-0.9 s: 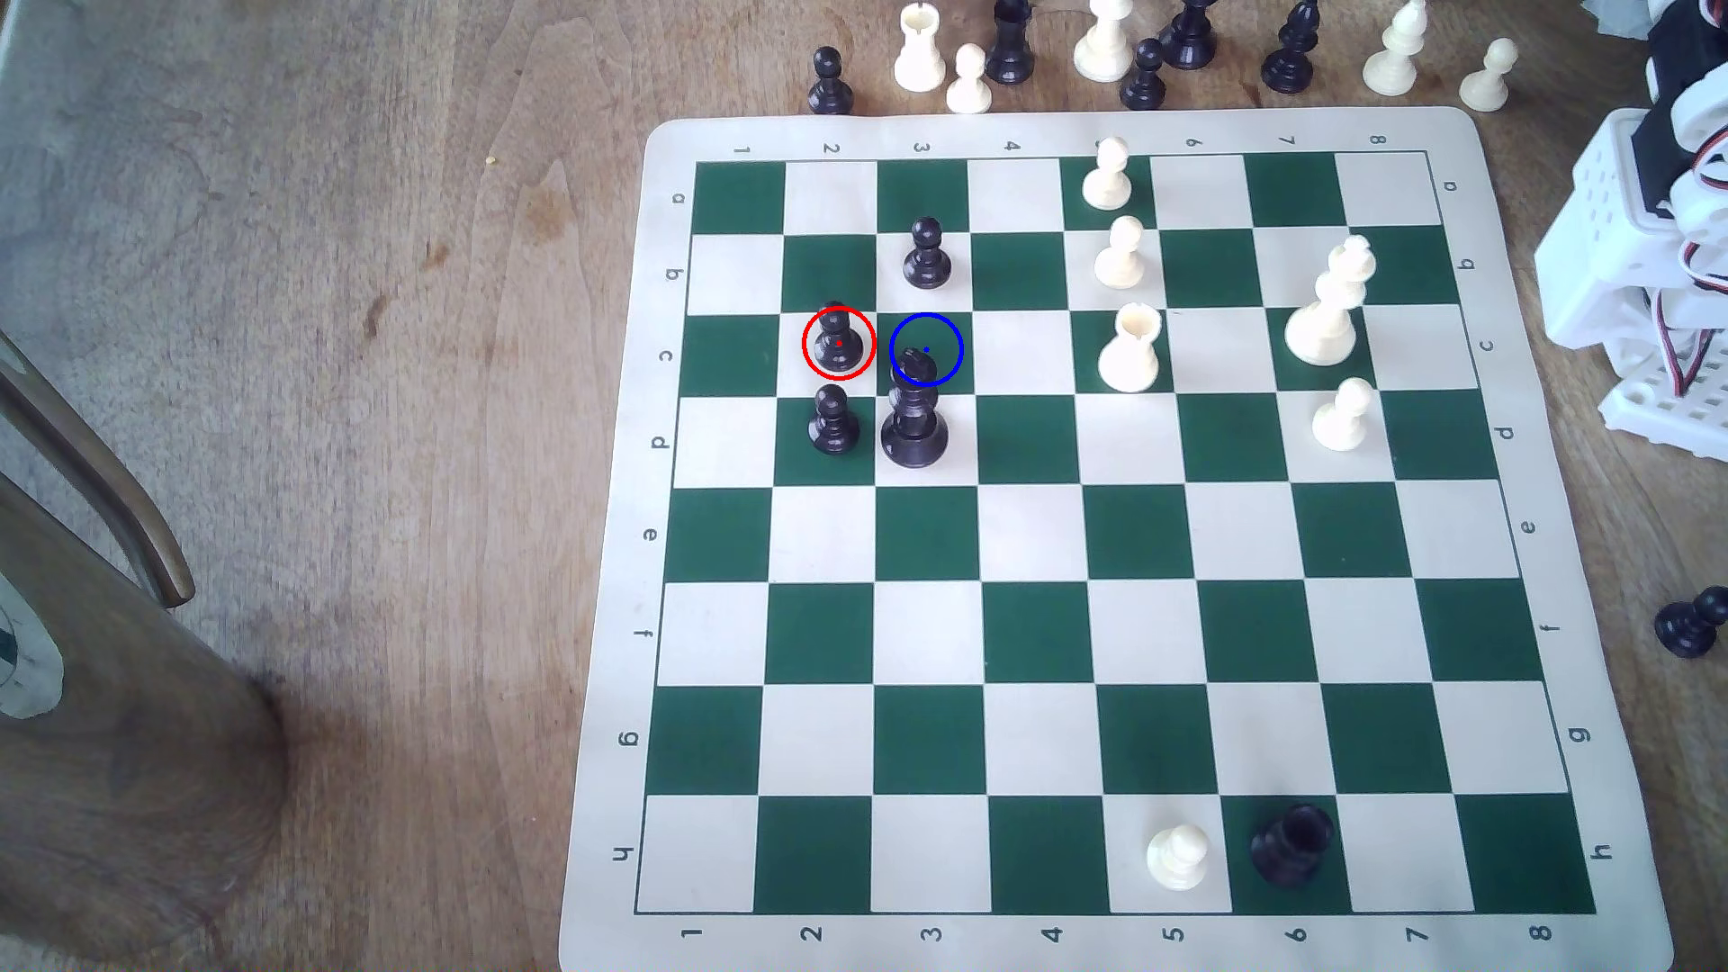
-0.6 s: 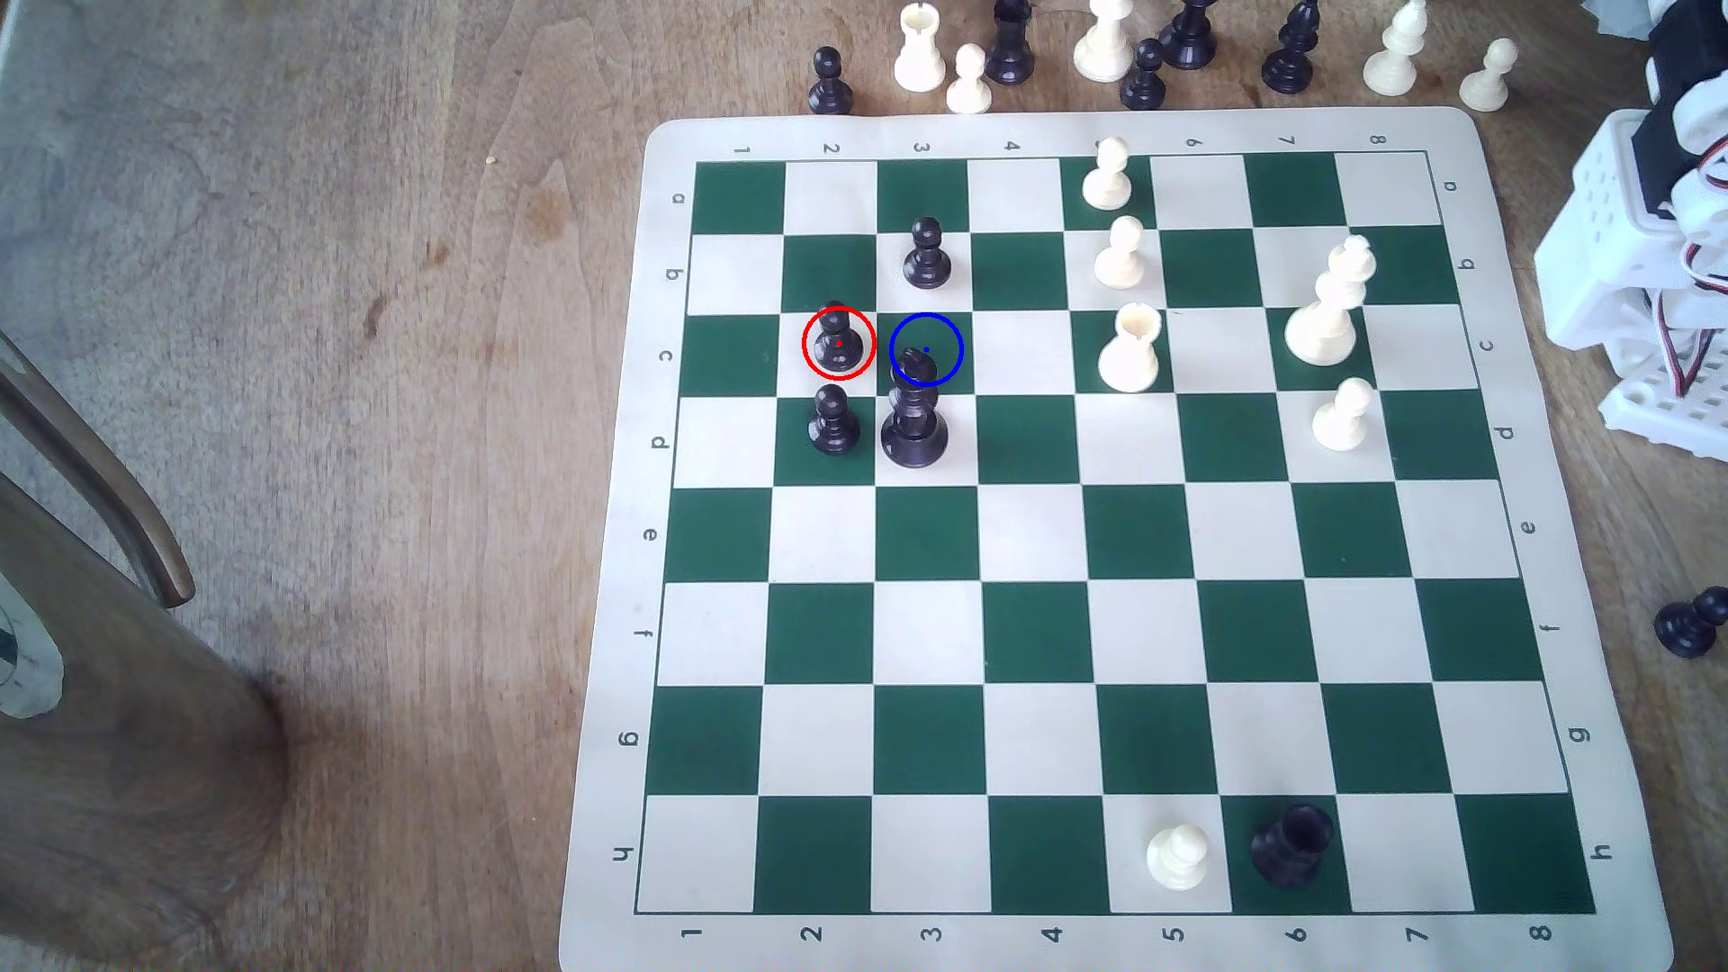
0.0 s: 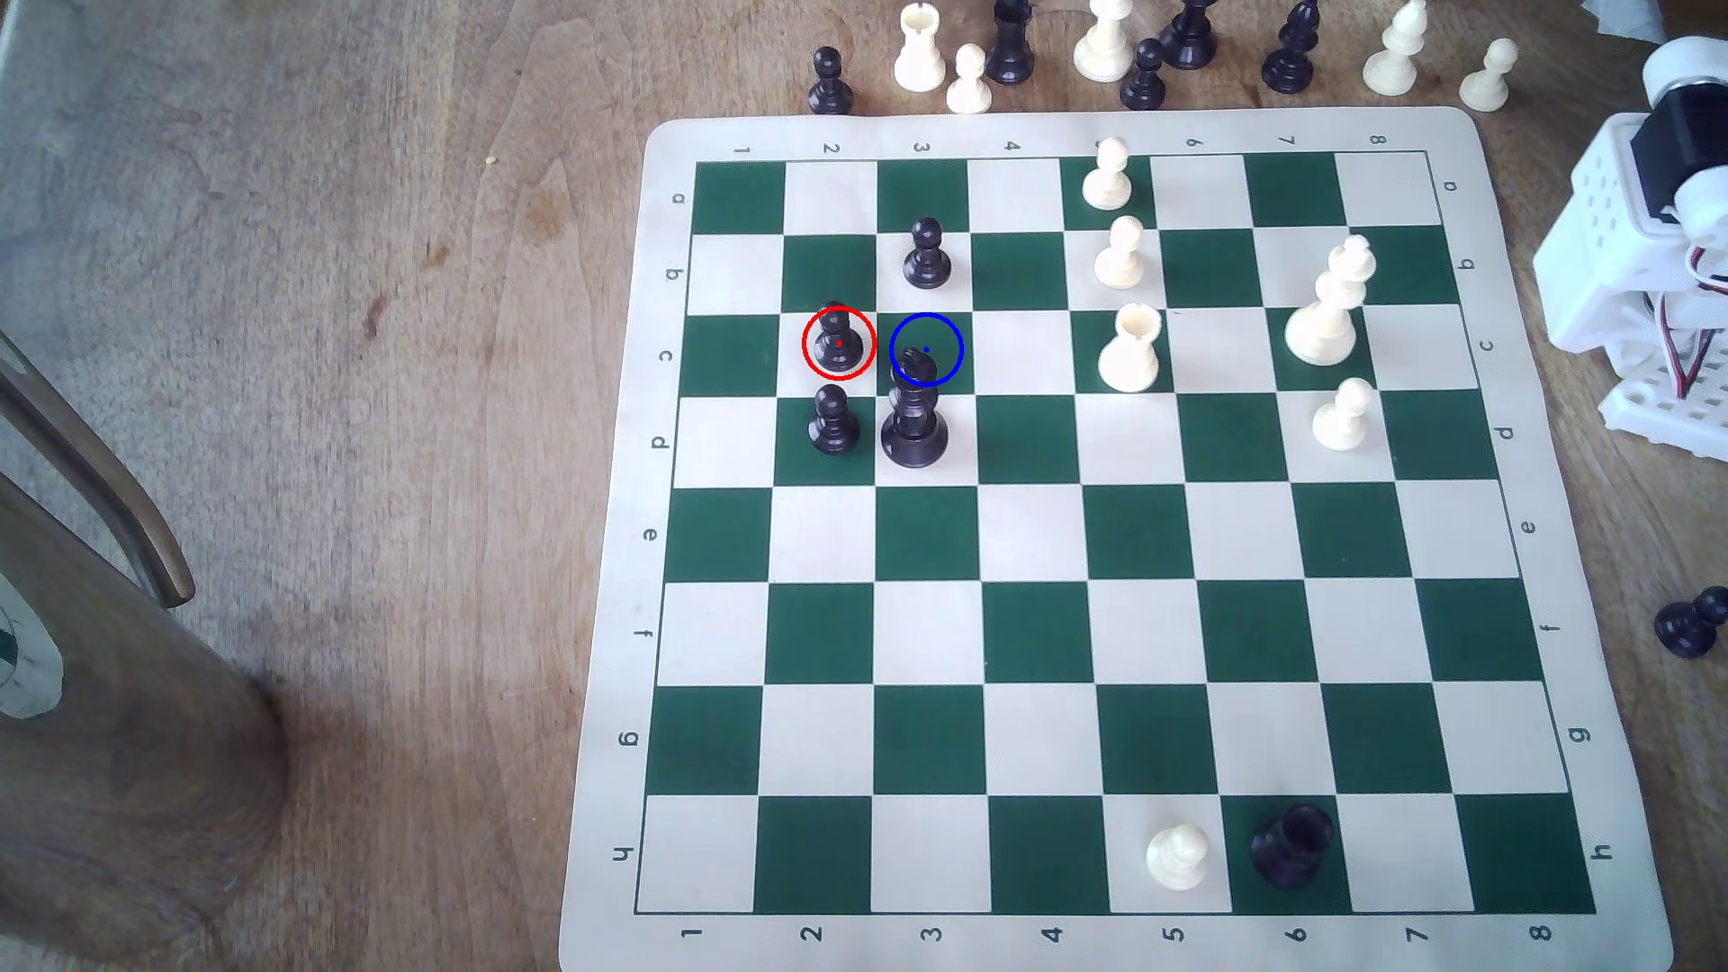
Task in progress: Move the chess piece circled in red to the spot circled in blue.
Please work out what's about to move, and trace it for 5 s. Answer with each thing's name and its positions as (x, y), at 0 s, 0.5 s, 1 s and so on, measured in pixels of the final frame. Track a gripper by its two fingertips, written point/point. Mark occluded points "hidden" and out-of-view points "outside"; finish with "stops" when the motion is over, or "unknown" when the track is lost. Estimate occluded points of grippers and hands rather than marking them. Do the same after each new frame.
gripper: outside outside outside (824, 195)/(824, 192) (760, 271)/(768, 233) (769, 289)/(779, 248) (779, 309)/(789, 269) (804, 366)/(812, 325) (816, 372)/(823, 333) (808, 370)/(814, 336) (809, 365)/(812, 350)

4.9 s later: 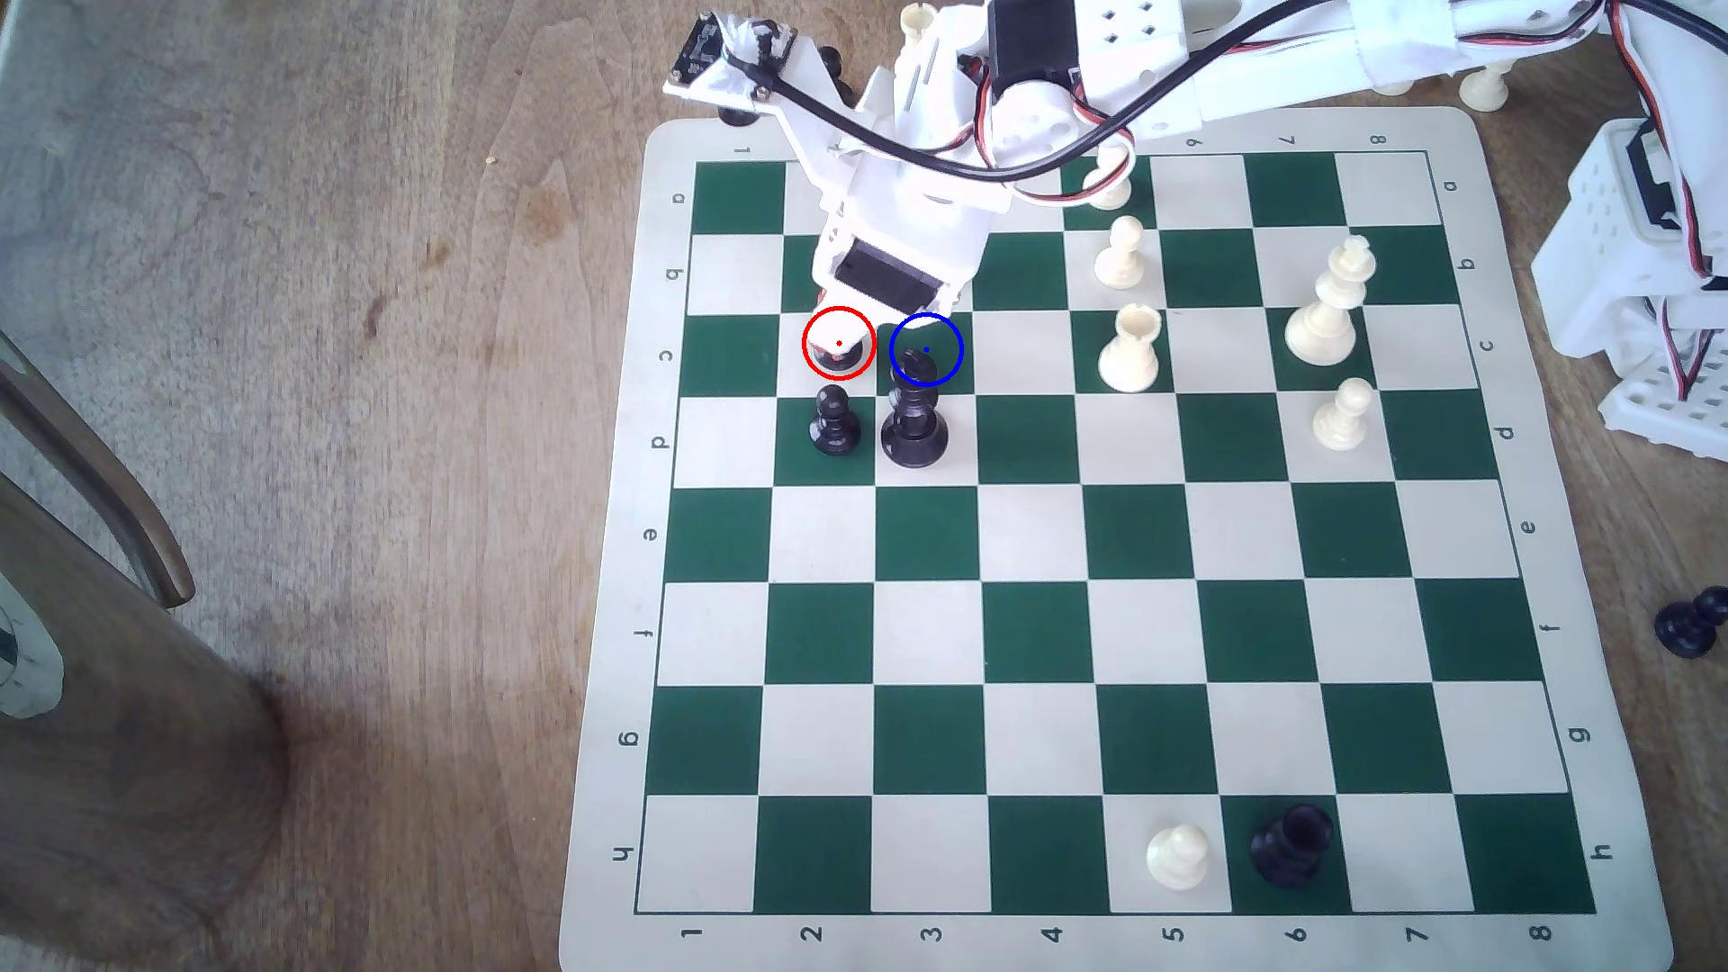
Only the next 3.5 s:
black pawn: (837, 337) (869, 319) (900, 300) (932, 281) (930, 309) (929, 335) stops
gripper: (809, 365)/(812, 349) (810, 365)/(812, 351) (793, 285)/(796, 272) (905, 302)/(907, 288) (899, 340)/(901, 326) (910, 350)/(912, 337) (906, 358)/(908, 345) (903, 362)/(905, 349)

